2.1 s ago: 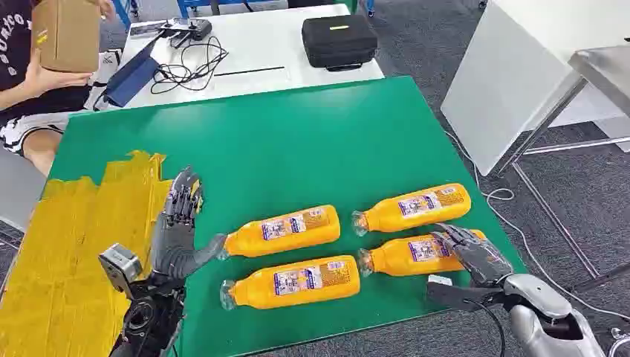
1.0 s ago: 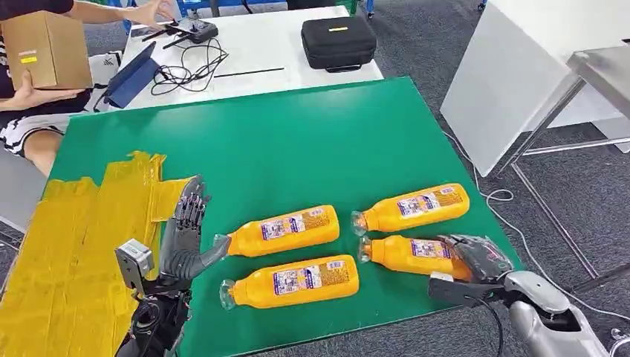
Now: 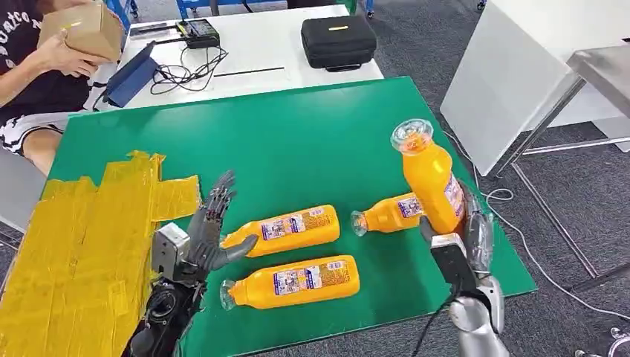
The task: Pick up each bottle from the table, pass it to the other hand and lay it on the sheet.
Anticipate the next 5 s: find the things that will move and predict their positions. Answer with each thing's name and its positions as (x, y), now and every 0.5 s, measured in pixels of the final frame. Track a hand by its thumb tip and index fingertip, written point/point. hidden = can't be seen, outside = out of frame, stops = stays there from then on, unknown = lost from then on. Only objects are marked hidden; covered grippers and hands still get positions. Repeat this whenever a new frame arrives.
orange detergent bottle: (433, 180) (367, 174) (300, 168) (263, 178) (246, 199) (237, 208) (232, 210) (169, 178) (126, 176) (134, 195) (149, 201)
brown cardboard box: (82, 33) (83, 33) (84, 34) (86, 34) (87, 33) (86, 32) (84, 31) (75, 10) (79, 0) (89, 2) (105, 0)
black handheld device with antennas: (200, 33) (200, 33) (201, 33) (201, 33) (201, 33) (201, 33) (201, 33) (201, 33) (201, 33) (195, 30) (166, 25)
left robot hand: (256, 238)/(232, 174) (262, 229)/(238, 163) (269, 220)/(244, 152) (268, 220)/(245, 149) (263, 224)/(243, 150) (258, 226)/(240, 162) (252, 226)/(236, 180) (197, 190)/(150, 149) (162, 192)/(150, 148) (167, 208)/(157, 170) (177, 222)/(167, 181)
right robot hand: (423, 221)/(459, 183) (363, 215)/(392, 174) (302, 209)/(326, 164) (270, 219)/(287, 170) (257, 239)/(268, 188) (256, 250)/(261, 193) (262, 254)/(264, 188) (309, 242)/(316, 178) (362, 235)/(383, 178) (388, 236)/(409, 178) (387, 227)/(402, 167)
human hand on the left: (63, 35)/(106, 60) (65, 34)/(104, 52) (68, 33)/(102, 44) (79, 49)/(107, 53) (96, 76)/(116, 75) (103, 88)/(120, 86) (101, 90)/(121, 90) (110, 27)/(123, 35) (200, 43)/(209, 43) (186, 42)/(198, 44) (154, 18)/(167, 36)
human hand on the right: (84, 3)/(96, 3) (71, 5)/(84, 5) (59, 8)/(71, 8) (55, 9)/(67, 9) (56, 8)/(69, 8) (55, 7)/(67, 7) (51, 6)/(63, 6) outside (77, 10)/(89, 5) outside (91, 3)/(104, 1)

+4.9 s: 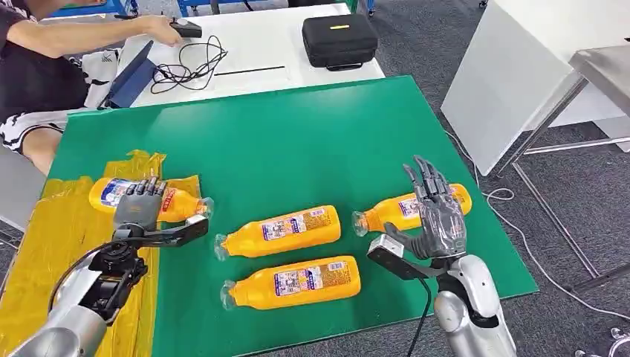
orange detergent bottle: (414, 208) (414, 208) (414, 208) (414, 208) (413, 207) (410, 206) (407, 205) (404, 203) (399, 200) (386, 175) (363, 160)
brown cardboard box: (98, 0) (133, 2) (143, 23) (146, 31) (147, 34) stops
black handheld device with antennas: (180, 29) (110, 9) (127, 8) (144, 11) stops
left robot hand: (172, 222)/(164, 182) (197, 222)/(179, 178) (206, 218)/(179, 147) (197, 225)/(160, 138) (190, 239)/(159, 144) (189, 243)/(162, 148) (197, 240)/(172, 149) (200, 238)/(176, 150) (200, 236)/(176, 150) (216, 231)/(195, 147) (239, 228)/(224, 147)
right robot hand: (386, 226)/(405, 166) (390, 232)/(394, 175) (409, 233)/(413, 179) (420, 226)/(424, 177) (418, 216)/(426, 172) (412, 213)/(416, 177) (410, 215)/(415, 184) (406, 215)/(413, 186) (403, 214)/(410, 184) (393, 204)/(410, 163) (355, 190)/(389, 153)
human hand on the left: (170, 22)/(181, 39) (91, 3)/(110, 24) (106, 3)/(125, 28) (124, 8)/(142, 33) (122, 12)/(144, 31) (104, 41)/(124, 53) (65, 100)/(76, 109) (50, 125)/(57, 133) (51, 125)/(59, 136) (60, 116)/(66, 125) (91, 93)/(97, 99)
human hand on the right: (91, 3)/(104, 1) outside (110, 4)/(123, 6) (117, 6)/(130, 9) (115, 7)/(128, 10) (113, 10)/(126, 13) (114, 16)/(128, 20) (114, 19)/(127, 23) (113, 20)/(126, 23) (112, 15)/(126, 20) (112, 14)/(126, 19)

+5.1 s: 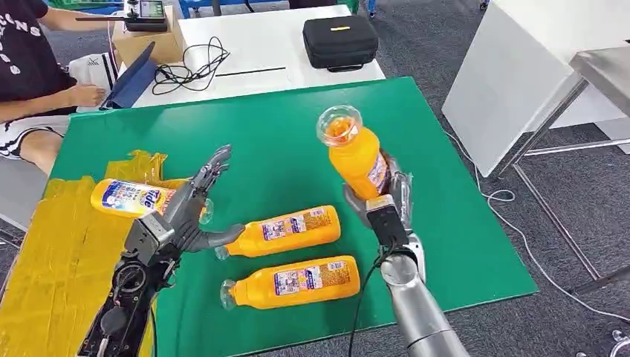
orange detergent bottle: (149, 201) (149, 201) (149, 201) (120, 167) (91, 132) (68, 105) stops
orange detergent bottle: (358, 158) (306, 161) (282, 173) (262, 181) (242, 189) (223, 194) (209, 185) (188, 181) (145, 199) (143, 214) (146, 219)
left robot hand: (243, 228)/(229, 147) (255, 230)/(244, 148) (258, 228)/(244, 152) (255, 228)/(242, 159) (252, 229)/(241, 165) (247, 225)/(233, 169) (233, 208)/(204, 160) (214, 196)/(178, 155) (182, 208)/(168, 168) (182, 222)/(168, 185) (185, 223)/(170, 186)
right robot hand: (347, 187)/(384, 153) (299, 194)/(333, 154) (280, 206)/(306, 160) (261, 221)/(287, 173) (243, 235)/(267, 187) (232, 244)/(254, 193) (250, 231)/(263, 172) (267, 222)/(272, 156) (278, 226)/(279, 159) (283, 231)/(281, 167) (288, 239)/(291, 181)
human hand on the left: (97, 88)/(104, 94) (87, 94)/(92, 100) (74, 81)/(80, 88) (77, 101)/(86, 109) (80, 120)/(92, 130) (81, 135)/(93, 148) (70, 132)/(73, 155) (61, 129)/(56, 160) stops

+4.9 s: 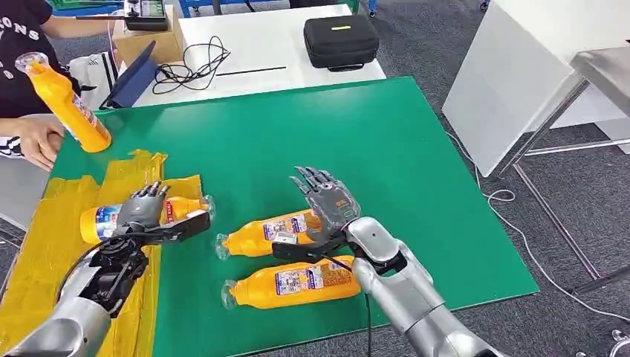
orange detergent bottle: (145, 218) (153, 222) (156, 224) (157, 225) (158, 225) (159, 226) (159, 226) (159, 226) (159, 226) (159, 226) (145, 218)
orange detergent bottle: (281, 232) (281, 232) (279, 234) (276, 214) (274, 194) (272, 177) (276, 170) (279, 159) (269, 161) (239, 174) (215, 184)
left robot hand: (183, 223)/(167, 186) (192, 222)/(180, 186) (197, 219)/(185, 184) (198, 215)/(185, 182) (198, 212)/(186, 180) (199, 209)/(187, 178) (198, 201)/(194, 165) (212, 196)/(207, 143) (237, 205)/(220, 134) (242, 211)/(226, 129) (247, 216)/(232, 126)
right robot hand: (287, 237)/(290, 178) (291, 249)/(294, 194) (290, 251)/(292, 209) (294, 235)/(296, 192) (298, 220)/(300, 175) (302, 208)/(304, 160) (303, 204)/(309, 154) (301, 198)/(314, 147) (290, 201)/(304, 149) (265, 216)/(275, 160) (244, 229)/(251, 170)
human hand on the left: (61, 129)/(56, 160) (61, 129)/(56, 160) (61, 129)/(56, 160) (61, 129)/(56, 160) (61, 129)/(56, 160) (61, 129)/(57, 158) (72, 111)/(77, 130) (96, 84)/(112, 91) (99, 105)/(115, 98) (76, 150)/(95, 138) (51, 183)/(73, 176)

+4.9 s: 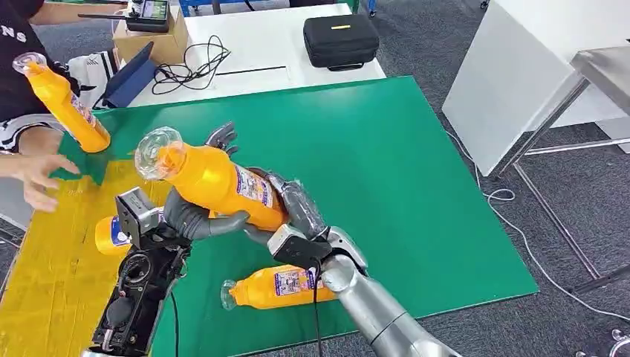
orange detergent bottle: (159, 226) (86, 189) (59, 159) (44, 131) (32, 108) stops
orange detergent bottle: (216, 184) (211, 184) (203, 181) (193, 178) (178, 171) (169, 154) (136, 173) (140, 194) (141, 197) stops
left robot hand: (247, 216)/(231, 124) (245, 214)/(234, 132) (237, 210)/(226, 138) (229, 205)/(215, 144) (218, 196)/(199, 145) (188, 177)/(156, 129) (166, 185)/(156, 145) (167, 205)/(159, 168) (167, 183)/(156, 146) (167, 161)/(154, 124) (136, 145)/(99, 94)
right robot hand: (245, 229)/(252, 170) (242, 230)/(247, 171) (245, 226)/(252, 163) (251, 222)/(260, 153) (263, 208)/(281, 134) (290, 200)/(310, 130) (294, 196)/(311, 127) (293, 196)/(309, 127) (297, 203)/(309, 136) (300, 210)/(308, 144) (306, 229)/(307, 165)
human hand on the left: (57, 185)/(79, 171) (26, 173)/(48, 197) (27, 160)/(48, 188) (37, 147)/(56, 170) (37, 137)/(55, 155) (41, 133)/(58, 151) (40, 134)/(52, 156) stops

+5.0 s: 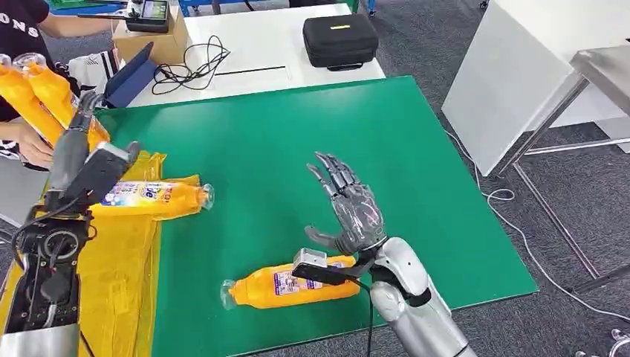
orange detergent bottle: (145, 199) (145, 201) (145, 201) (80, 199) (38, 184) (30, 150) (28, 141) stops
orange detergent bottle: (293, 283) (293, 283) (293, 283) (293, 283) (293, 283) (293, 283) (293, 283) (293, 283) (296, 262) (309, 244) (326, 238)
left robot hand: (136, 145)/(99, 94) (147, 169)/(96, 104) (147, 177)/(101, 109) (151, 177)/(108, 113) (155, 176)/(115, 115) (159, 174)/(121, 113) (162, 177)/(122, 117) (167, 177)/(129, 116) (170, 177)/(131, 116) (173, 182)/(134, 123) (174, 182)/(136, 122)
right robot hand: (306, 229)/(307, 165) (316, 257)/(303, 198) (331, 282)/(309, 225) (328, 273)/(318, 209) (321, 278)/(315, 209) (310, 305)/(292, 234) (315, 300)/(294, 239) (315, 304)/(292, 252) (319, 287)/(311, 239) (330, 273)/(336, 227) (343, 266)/(355, 224)
human hand on the left: (40, 134)/(54, 156) (41, 135)/(55, 156) (26, 154)/(24, 168) (18, 174)/(27, 194) (20, 181)/(41, 204) (34, 172)/(71, 190) (34, 167)/(64, 182) outside outside outside outside

